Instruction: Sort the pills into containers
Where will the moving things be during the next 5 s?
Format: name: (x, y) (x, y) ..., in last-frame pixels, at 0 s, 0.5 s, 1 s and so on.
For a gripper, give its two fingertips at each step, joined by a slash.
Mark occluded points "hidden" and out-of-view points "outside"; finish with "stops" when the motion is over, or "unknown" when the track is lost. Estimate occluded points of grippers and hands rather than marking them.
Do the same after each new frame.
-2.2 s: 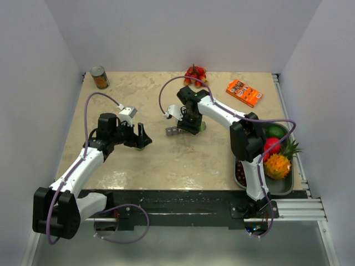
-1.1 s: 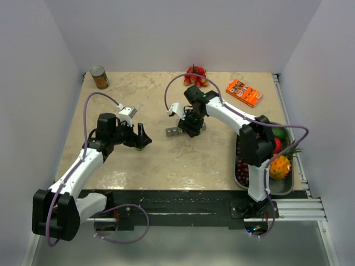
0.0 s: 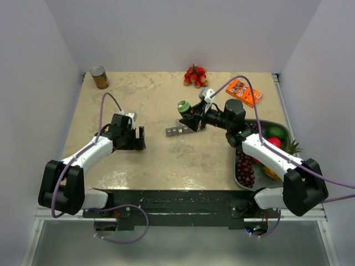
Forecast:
green pill bottle: (187, 111) (191, 112) (194, 114) (191, 125) (188, 129) (187, 131) (187, 134) (188, 138) (187, 136) (186, 132) (186, 132)
green bottle cap: hidden (140, 146) (141, 146) (166, 125) (175, 127) (178, 129) (178, 132) (179, 136) (179, 133) (179, 129) (178, 130)
robot's left gripper: (129, 147)/(145, 147) (134, 143)/(146, 144) (136, 143)/(146, 144) (165, 122)/(171, 123) (173, 125)/(177, 126) (174, 125)/(179, 126) (175, 129)/(181, 131) (178, 133)/(182, 137) (177, 130)/(182, 136) (173, 131)/(179, 138) (161, 135)/(169, 141)
robot's right gripper: (180, 119)/(185, 111) (184, 119)/(189, 110) (186, 121)/(190, 112) (185, 133)/(187, 123) (181, 138)/(183, 128) (179, 140)/(181, 129) (181, 143)/(183, 133) (182, 149)/(183, 139) (180, 146)/(180, 136) (180, 143)/(181, 133) (180, 143)/(180, 132)

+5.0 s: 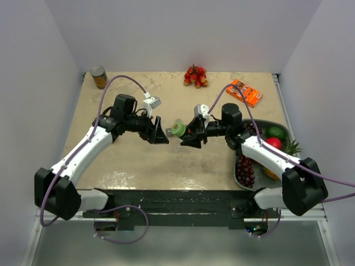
robot's left gripper: (161, 135)/(169, 141) (170, 120)/(180, 129) (176, 123)/(185, 130) (176, 127)/(181, 134) (177, 126)/(179, 139) (162, 115)/(173, 129) (170, 125)/(185, 126) (176, 128)/(184, 131) (182, 125)/(187, 140) (168, 113)/(178, 123) (174, 124)/(188, 127)

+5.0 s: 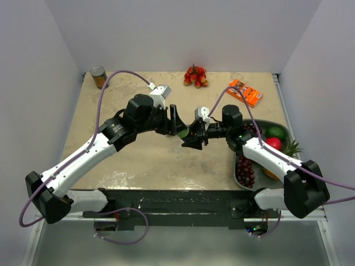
robot's left gripper: (175, 124)/(186, 127) (179, 125)/(186, 130) (179, 124)/(184, 135) (166, 109)/(179, 123) (173, 126)/(187, 134) (177, 130)/(184, 135) (181, 125)/(181, 138) (168, 114)/(176, 133) (173, 122)/(188, 127) (177, 125)/(190, 129) (182, 127)/(189, 137)

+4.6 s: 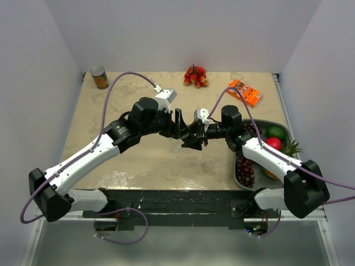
green pill bottle: (189, 134) (189, 135) (189, 134) (189, 134) (189, 134) (189, 134) (189, 136) (175, 136) (137, 136) (121, 126) (115, 120)
green bottle cap: (184, 132) (185, 133) (183, 132) (184, 132) hidden (185, 132) (184, 134) (184, 134) hidden hidden (113, 115)
robot's left gripper: (178, 126)/(190, 130) (183, 128)/(189, 143) (177, 120)/(184, 142) (174, 115)/(189, 126) (178, 126)/(191, 133) (181, 128)/(188, 137) (181, 129)/(186, 140) (177, 130)/(182, 140) (128, 129)/(138, 130) (113, 119)/(123, 118) (105, 113)/(121, 110)
robot's right gripper: (181, 144)/(181, 134) (181, 146)/(181, 135) (181, 145)/(181, 135) (181, 145)/(181, 134) (181, 145)/(181, 134) (181, 145)/(181, 134) (180, 147)/(179, 136) (181, 149)/(180, 132) (186, 142)/(187, 122) (185, 141)/(187, 121) (187, 139)/(189, 120)

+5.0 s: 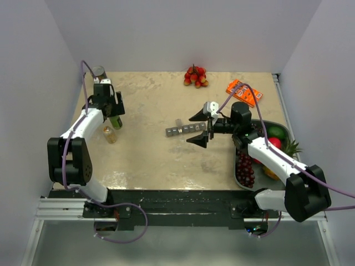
grey weekly pill organizer: (186, 129) (186, 129) (186, 129) (186, 129) (185, 132) (183, 138) stops
robot's left gripper: (105, 113)/(121, 111) (119, 97)/(136, 99) (141, 125)/(154, 129) (141, 130)/(154, 133) (153, 124)/(158, 122) (168, 125)/(170, 124) (171, 129)/(171, 129) (176, 138)/(176, 138) (175, 139)/(175, 139) (176, 134)/(176, 134) (175, 135)/(175, 135)
robot's right gripper: (186, 139)/(189, 120) (192, 135)/(196, 115) (197, 136)/(197, 118) (197, 132)/(195, 120) (197, 133)/(195, 126) (193, 141)/(191, 134) stops

